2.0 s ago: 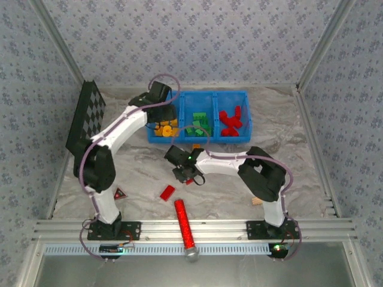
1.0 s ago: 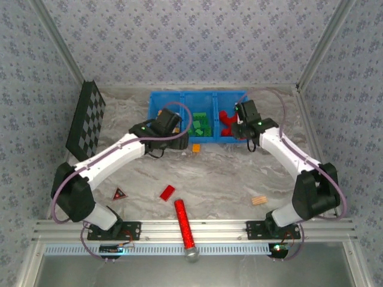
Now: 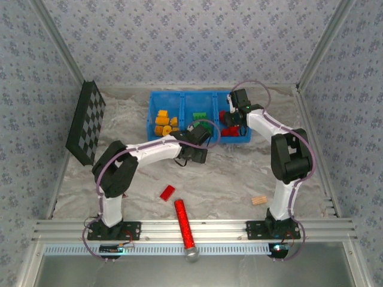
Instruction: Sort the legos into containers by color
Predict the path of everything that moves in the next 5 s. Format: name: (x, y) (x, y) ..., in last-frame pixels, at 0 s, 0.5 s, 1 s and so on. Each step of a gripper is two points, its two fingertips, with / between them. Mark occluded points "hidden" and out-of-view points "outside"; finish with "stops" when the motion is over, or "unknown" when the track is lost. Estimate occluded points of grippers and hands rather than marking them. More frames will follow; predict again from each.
robot's left gripper: (184, 153)/(200, 157) (187, 150)/(203, 153) (188, 149)/(203, 150) (191, 148)/(200, 149) (192, 148)/(198, 148) (187, 158)/(193, 158) (167, 132)/(173, 131) (161, 129)/(167, 128) (163, 124)/(171, 123) (160, 122)/(173, 120) (146, 100)/(161, 97)
robot's right gripper: (228, 120)/(237, 119) (230, 119)/(242, 117) (238, 128)/(252, 128) (239, 150)/(252, 151) (237, 164)/(251, 166) (231, 162)/(245, 163) (217, 161)/(231, 160) (192, 160)/(208, 159) (175, 173)/(192, 174) (165, 177)/(181, 180) (162, 184)/(178, 187)

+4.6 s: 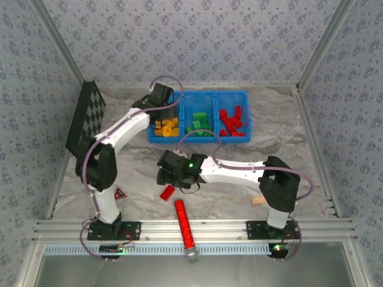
wide red lego brick: (168, 193) (168, 193) (166, 193) (181, 174) (197, 154) (208, 141) hidden (230, 116) stops
robot's left gripper: (158, 113)/(171, 111) (140, 103)/(156, 100) (124, 110)/(141, 105) (114, 114)/(132, 109) (108, 121)/(127, 115) (102, 134)/(121, 129) (107, 149)/(125, 144) (111, 154)/(130, 148) (105, 146)/(127, 138) (96, 143)/(118, 137) (102, 146)/(123, 141)
robot's right gripper: (163, 180)/(179, 182) (161, 185)/(176, 188) (159, 187)/(174, 189) (163, 190)/(174, 191) (173, 185)/(179, 184) (222, 122)/(228, 123) (232, 108)/(237, 108) (227, 111)/(233, 111) (229, 104)/(241, 103) (243, 119)/(266, 118) (254, 143)/(278, 144)

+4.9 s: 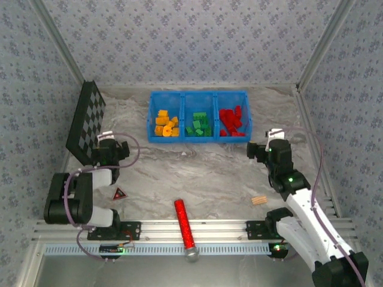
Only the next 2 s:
robot's left gripper: (100, 149)/(121, 144) (108, 139)/(128, 137) stops
robot's right gripper: (253, 142)/(277, 143) (256, 150)/(279, 150) (253, 141)/(273, 140) (252, 139)/(272, 138) (253, 137)/(273, 137)

